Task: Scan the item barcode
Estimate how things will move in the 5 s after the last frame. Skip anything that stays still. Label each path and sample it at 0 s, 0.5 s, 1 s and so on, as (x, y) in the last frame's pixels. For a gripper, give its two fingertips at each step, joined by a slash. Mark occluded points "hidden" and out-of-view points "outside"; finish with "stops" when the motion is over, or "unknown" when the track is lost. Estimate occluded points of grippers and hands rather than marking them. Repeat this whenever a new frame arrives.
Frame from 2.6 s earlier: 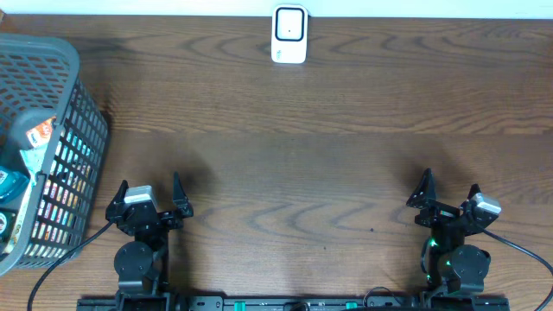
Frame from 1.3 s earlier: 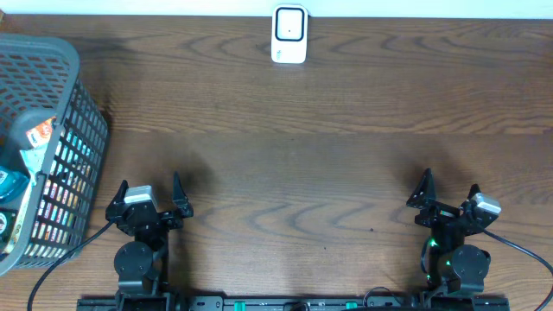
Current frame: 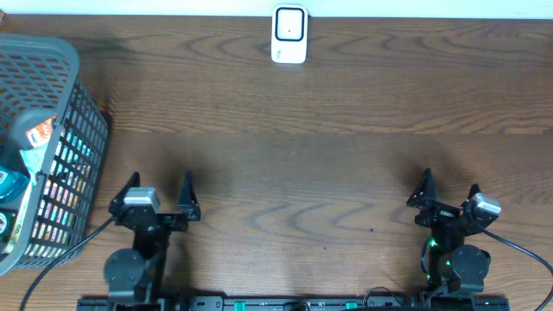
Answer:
robot's left gripper: (139, 172)/(188, 174) (86, 145)/(147, 137) outside/(63, 97) outside outside outside outside (23, 153)/(27, 108) (74, 167)/(73, 130) (75, 160)/(75, 155) (22, 124)/(22, 119)

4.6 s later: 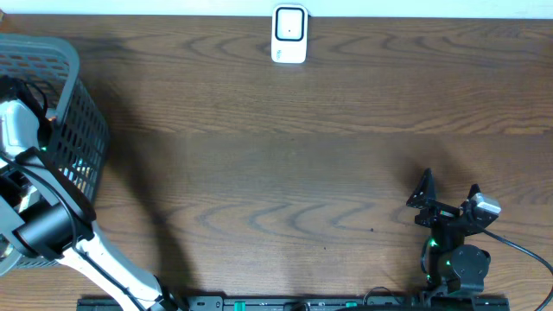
light teal wipes packet: hidden hidden (149, 56) (190, 93) (231, 131) (248, 146) stops
robot's left gripper: (74, 159)/(74, 156) (2, 113)/(1, 108) (202, 88)/(207, 86) (246, 146)/(251, 147) (231, 124)/(274, 127) (8, 146)/(38, 92) outside (47, 215)/(13, 196) (69, 216)/(50, 205) (62, 212)/(60, 210) outside

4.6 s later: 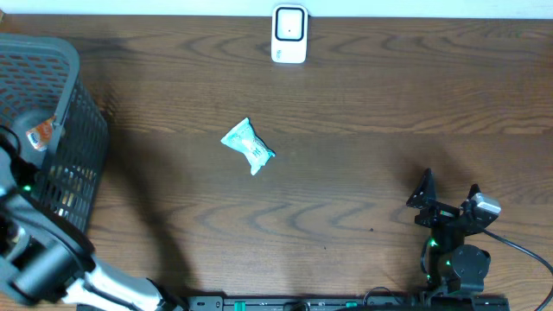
light teal wipes packet: (248, 146) (248, 146) (248, 146) (251, 147) (267, 155) (283, 162) (296, 168) stops
yellow snack bag with blue edges: (47, 200) hidden (97, 40) (172, 92) (202, 112) (232, 131) (257, 147) stops
robot's left gripper: (55, 207)/(53, 204) outside (97, 41)/(102, 38) (166, 101)/(171, 100) (215, 134)/(219, 135) (241, 141)/(258, 150) (202, 67)/(251, 80) outside outside outside outside

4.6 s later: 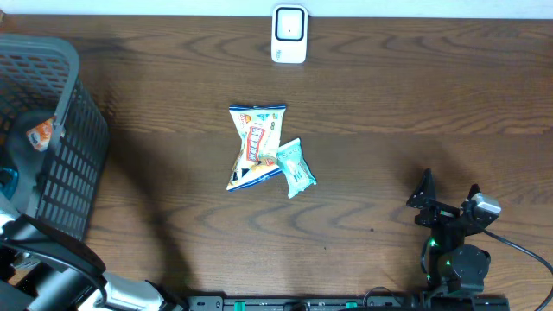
blue mouthwash bottle: (3, 181) (15, 181) (26, 181) (30, 181) (30, 181) (30, 181) (24, 164) (19, 98) (212, 96) (303, 108) (326, 130)
robot's left gripper: outside outside outside (1, 203)/outside (36, 199)/(38, 160) (56, 193)/(58, 173) (24, 176)/(25, 156) outside (227, 82)/(242, 68) (320, 133)/(337, 130) (311, 126)/(346, 125)

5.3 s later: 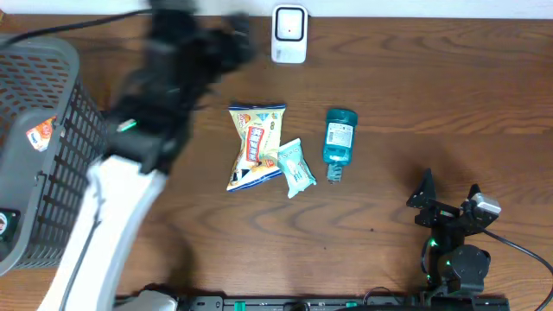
small orange tissue pack: (41, 133) (41, 133) (41, 133) hidden hidden hidden (79, 44) hidden hidden hidden (223, 155)
robot's left gripper: (207, 35)/(253, 23) outside (1, 149)/(46, 127) (19, 139)/(61, 123) (37, 140)/(65, 129) (2, 132)/(29, 119) outside/(33, 56) (156, 89)/(182, 84) (213, 146)/(234, 145) (188, 121)/(230, 123) (5, 99)/(59, 64)

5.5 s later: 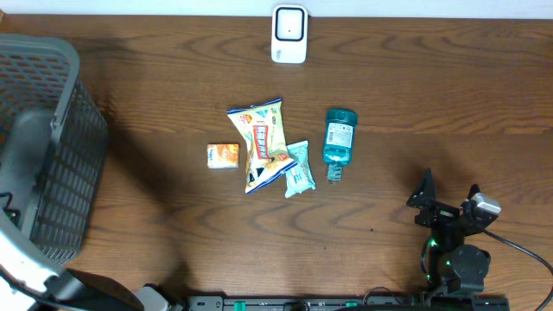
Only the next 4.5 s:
small dark green box: (4, 225) hidden hidden hidden hidden hidden hidden hidden hidden (129, 40)
robot's left gripper: outside outside outside/(14, 212) (4, 240)/(21, 201) (9, 231)/(31, 193) (5, 236)/(21, 196) outside/(15, 196) (3, 235)/(13, 210) outside (79, 61)/(97, 45)

